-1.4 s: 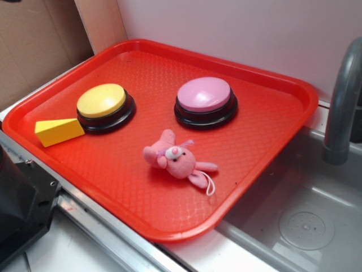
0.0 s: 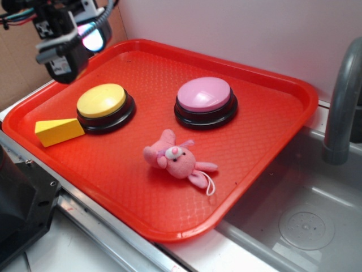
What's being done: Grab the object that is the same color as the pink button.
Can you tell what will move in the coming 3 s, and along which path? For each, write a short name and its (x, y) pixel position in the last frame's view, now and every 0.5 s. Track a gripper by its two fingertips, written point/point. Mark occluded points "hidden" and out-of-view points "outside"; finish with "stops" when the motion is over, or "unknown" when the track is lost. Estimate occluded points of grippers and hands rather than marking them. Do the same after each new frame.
pink plush bunny: (177, 160) (177, 160) (177, 160) (176, 161) (176, 162) (154, 131) (141, 113)
robot's right gripper: (98, 44)/(81, 65) (146, 82)/(123, 111) (178, 117)/(157, 154) (199, 147)/(180, 185) (199, 159)/(183, 196) (190, 155)/(182, 178) (153, 102)/(160, 120)

